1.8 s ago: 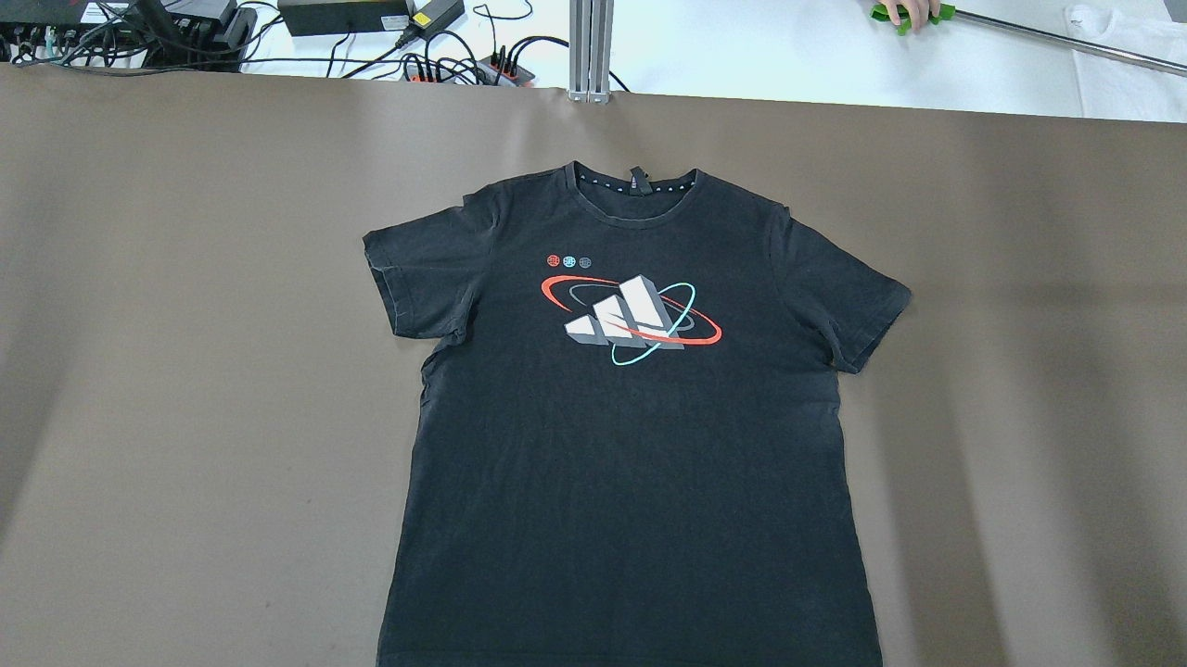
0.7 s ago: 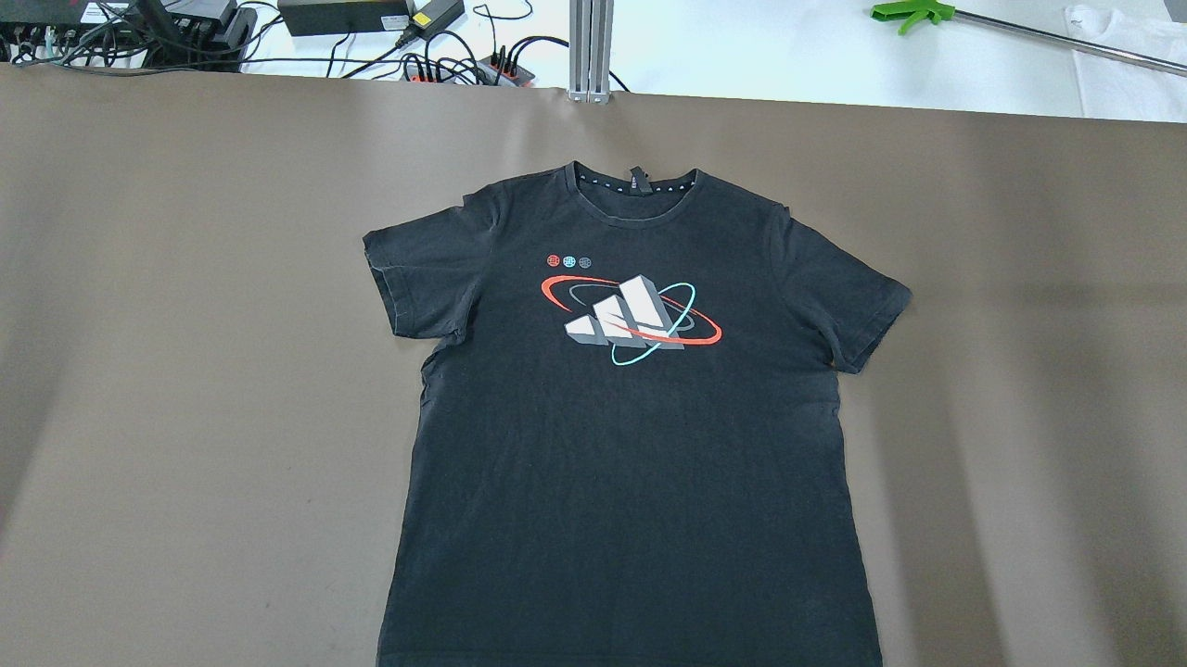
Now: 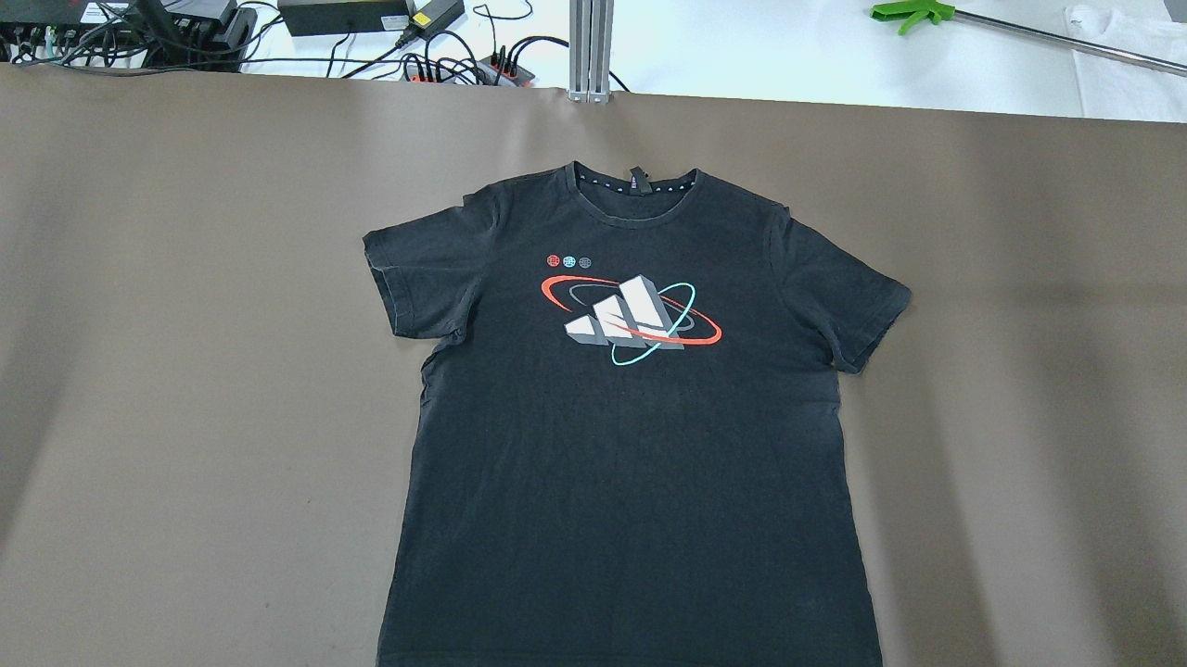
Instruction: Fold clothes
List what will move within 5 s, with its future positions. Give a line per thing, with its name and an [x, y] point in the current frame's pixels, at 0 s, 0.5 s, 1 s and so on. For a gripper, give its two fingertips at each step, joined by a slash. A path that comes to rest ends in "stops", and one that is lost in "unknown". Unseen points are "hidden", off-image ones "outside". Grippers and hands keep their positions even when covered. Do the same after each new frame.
robot's left gripper: outside outside [105, 112]/[175, 123] [247, 159]/[309, 162] [293, 180]/[353, 179] stops
robot's right gripper: outside outside [1084, 242]/[1153, 221] [972, 256]/[1033, 246] [905, 286]/[962, 279] [891, 297]/[947, 289] [880, 293]/[934, 286] [891, 291]/[907, 289] [892, 291]/[894, 291] [851, 268]/[852, 267] [784, 235]/[786, 235]

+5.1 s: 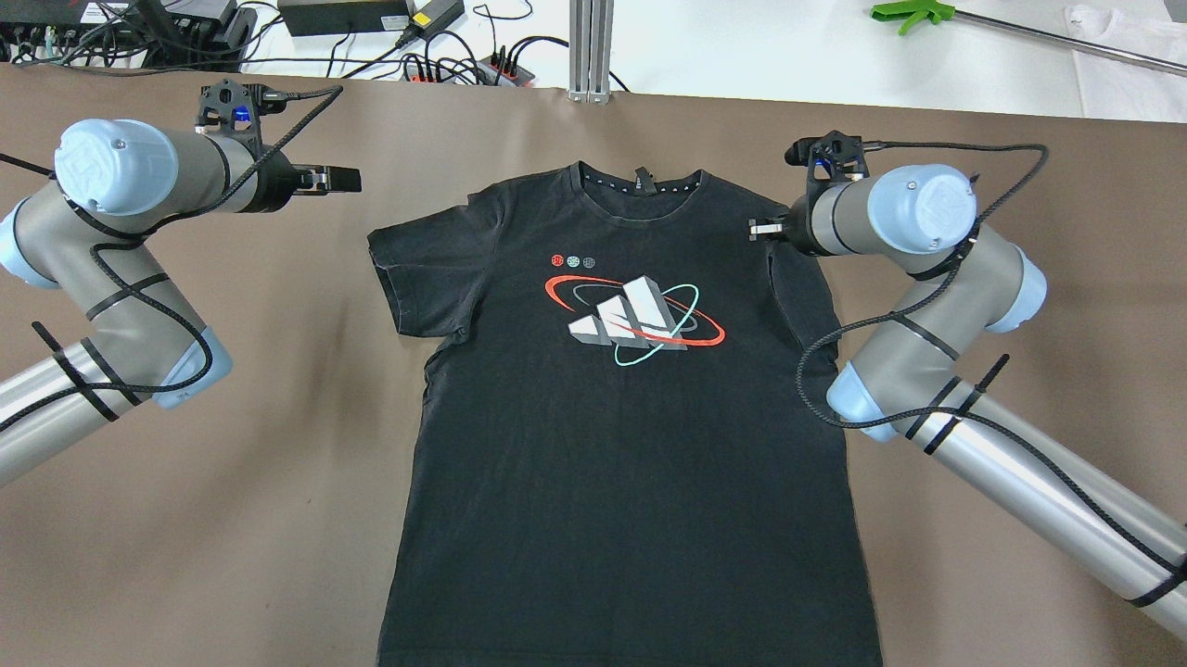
robot's left gripper: [298, 184]/[358, 183] [296, 186]/[357, 186] [296, 187]/[357, 187] [298, 189]/[359, 189] [313, 198]/[373, 197] [348, 246]/[407, 250] [344, 240]/[402, 247] [361, 219]/[418, 225] [353, 217]/[409, 225] [349, 223]/[405, 231] [363, 228]/[402, 233]
robot's right gripper: [766, 233]/[768, 233] [715, 231]/[716, 231] [699, 229]/[701, 229] [692, 238]/[722, 236] [696, 243]/[751, 238] [732, 226]/[787, 225] [765, 226]/[820, 227] [773, 227]/[828, 228] stops

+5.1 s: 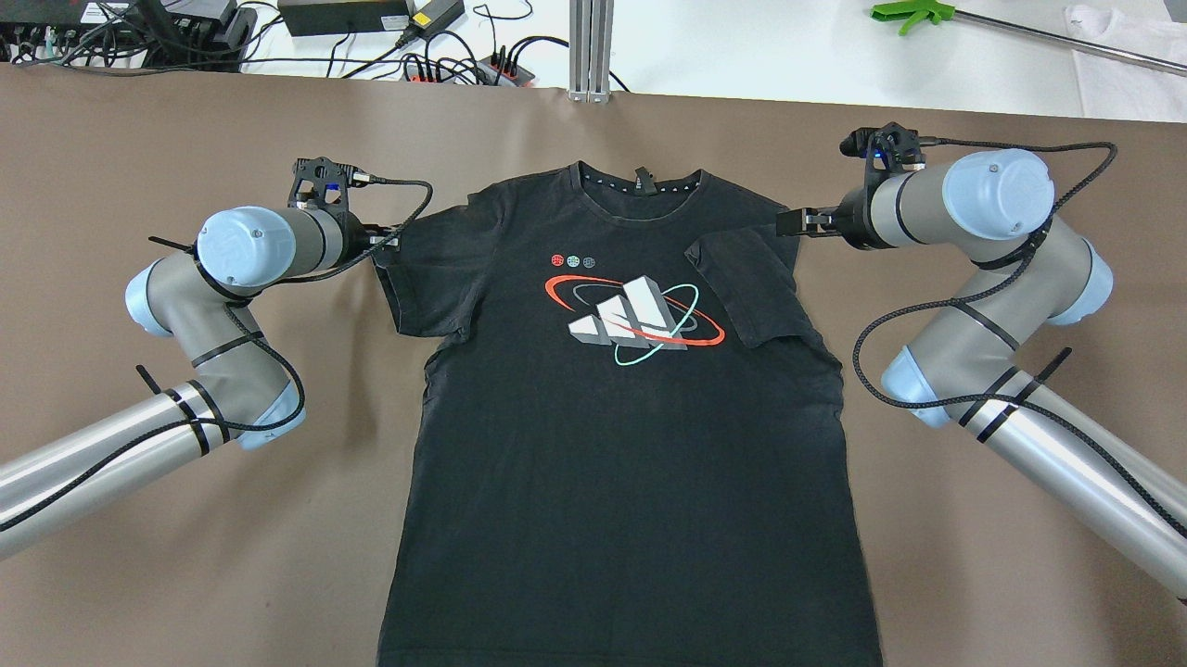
robot's left gripper: [371, 230]/[395, 234] [395, 234]/[397, 234] [426, 224]/[428, 224] [512, 209]/[514, 209] [553, 205]/[554, 205] [557, 209]/[559, 209] [570, 214]/[572, 214] [563, 207]/[601, 202] [483, 244]/[549, 233] [381, 295]/[449, 270] [371, 357]/[442, 324]
robot's right gripper: [780, 229]/[836, 230] [784, 232]/[840, 232] [787, 234]/[843, 235] [799, 244]/[854, 244] [803, 247]/[859, 247] [806, 248]/[862, 249] [813, 253]/[868, 254] [815, 255]/[871, 255] [816, 264]/[872, 264] [832, 328]/[887, 328] [858, 385]/[915, 393]

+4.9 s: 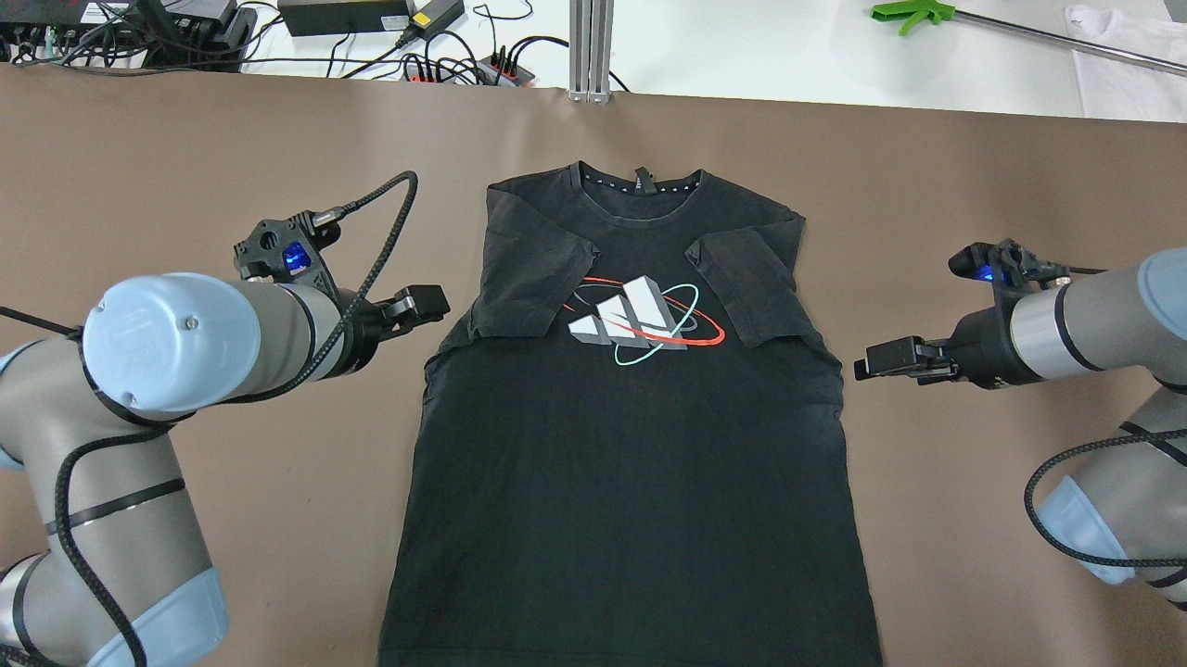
robot's left gripper: [365, 344]/[436, 311] [390, 405]/[463, 377] [406, 455]/[481, 431] [397, 461]/[472, 437] [390, 463]/[466, 440] [388, 464]/[463, 441] [390, 464]/[465, 442] [388, 465]/[463, 443] [376, 504]/[449, 483] [366, 574]/[438, 558] [359, 631]/[428, 622]
robot's right gripper: [857, 372]/[915, 377] [839, 467]/[895, 475] [838, 573]/[892, 575] [865, 630]/[916, 631] [850, 653]/[902, 655] [840, 658]/[893, 662] [843, 660]/[871, 663] [850, 664]/[851, 664] [843, 661]/[844, 661] [848, 633]/[848, 633] [848, 623]/[849, 623]

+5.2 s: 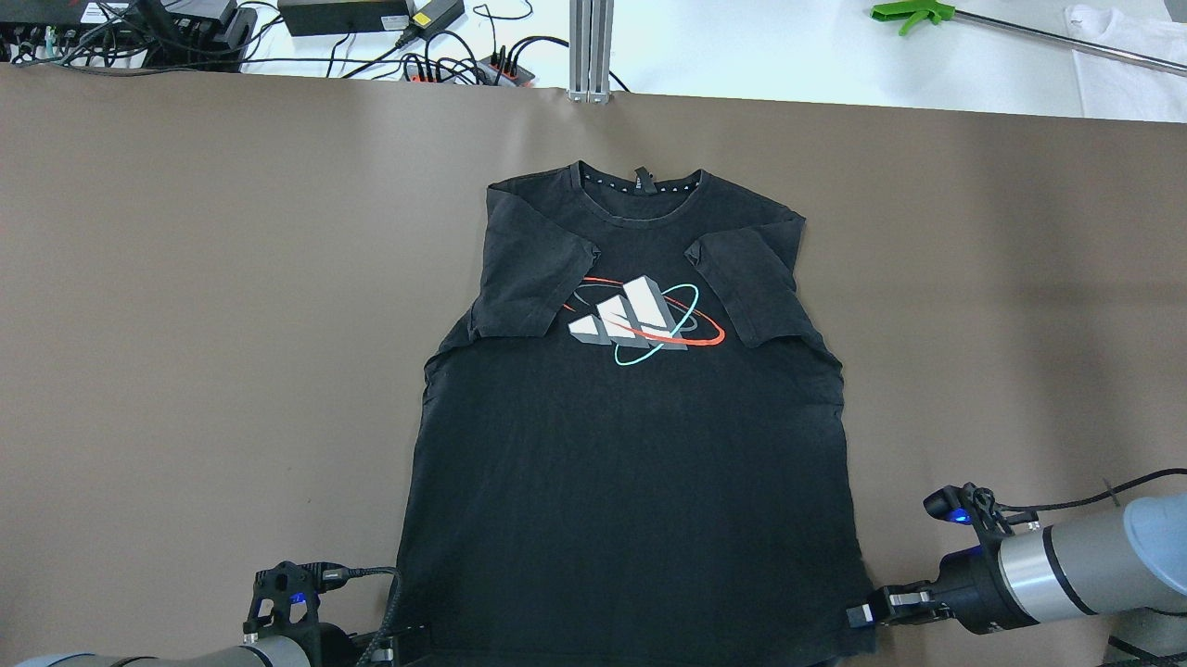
black printed T-shirt: [632, 430] [632, 430] [633, 430] [633, 431] [627, 447] [636, 468] [641, 454] [641, 413] [637, 376] [638, 363] [640, 357]
robot's left gripper: [362, 640]/[430, 631] [367, 643]/[431, 635] [404, 639]/[421, 637] [415, 640]/[417, 640] [387, 659]/[389, 659] outside [370, 600]/[373, 600] [420, 430]/[422, 430] [426, 351]/[428, 350] [424, 296]/[426, 295] [414, 280]/[416, 279]
robot's right gripper: [849, 618]/[850, 618] [850, 616]/[850, 616] [849, 616]/[850, 616] [840, 623]/[840, 623] outside outside [930, 574]/[931, 574] [898, 432]/[898, 432] [877, 354]/[878, 354] [877, 311]/[878, 311] [888, 296]/[889, 297]

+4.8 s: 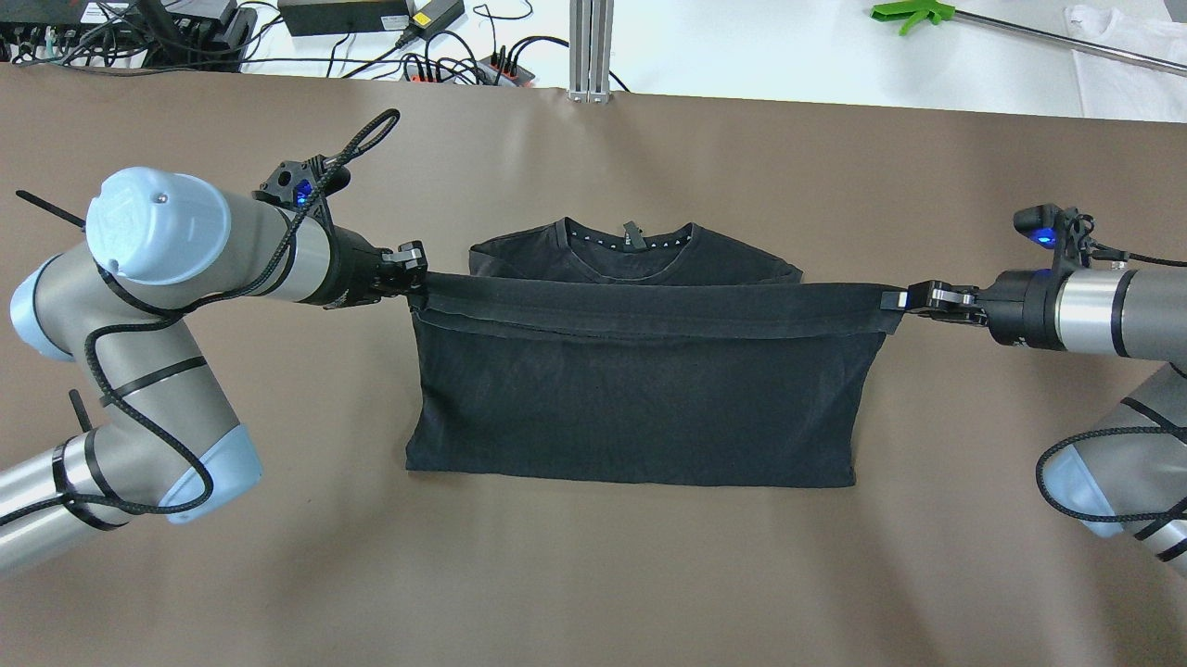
robot's left gripper: [421, 287]/[423, 286] [412, 265]/[414, 265] [447, 241]/[449, 240] [461, 233]/[464, 232] [464, 220]/[465, 219] [446, 215]/[479, 198] [435, 201]/[496, 168] [430, 181]/[491, 147] stops
robot's right gripper: [882, 300]/[883, 301] [884, 289]/[885, 290] [849, 258]/[850, 259] [851, 241]/[852, 241] [853, 235]/[854, 235] [843, 229]/[868, 242] [845, 245]/[891, 270] [816, 336]/[865, 361] [816, 401]/[866, 425] [823, 415]/[873, 438] [826, 420]/[875, 442]

